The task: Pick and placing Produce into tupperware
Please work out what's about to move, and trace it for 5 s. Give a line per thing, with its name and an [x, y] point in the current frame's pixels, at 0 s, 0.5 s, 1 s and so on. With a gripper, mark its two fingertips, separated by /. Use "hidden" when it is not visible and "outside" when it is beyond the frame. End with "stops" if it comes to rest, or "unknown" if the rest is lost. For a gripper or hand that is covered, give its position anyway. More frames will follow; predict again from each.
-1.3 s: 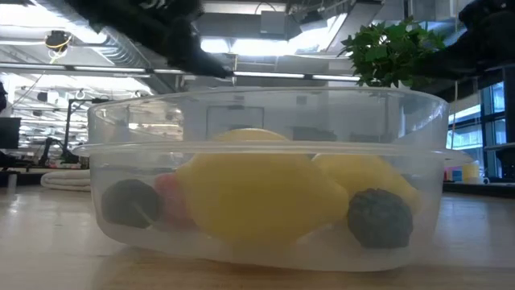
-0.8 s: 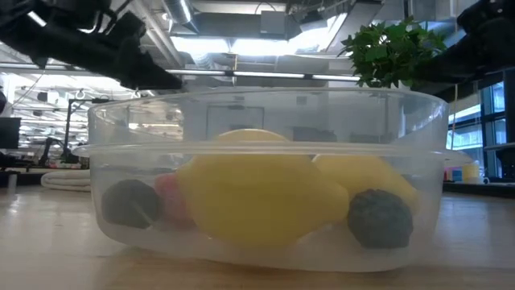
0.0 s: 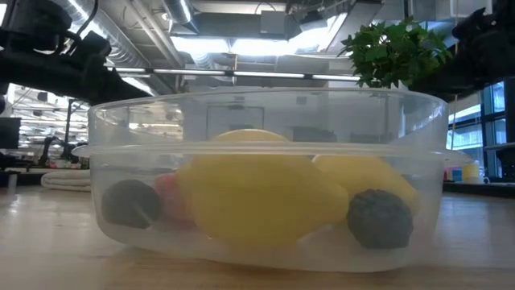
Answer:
robot's left gripper: [152, 101]/[153, 99] [144, 93]/[146, 91] stops
robot's right gripper: [415, 87]/[410, 91] [412, 105]/[408, 109] [408, 95]/[402, 102] [412, 72]/[401, 80] [417, 55]/[403, 64] [417, 50]/[404, 60] [417, 46]/[403, 57] [418, 63]/[402, 73] stops

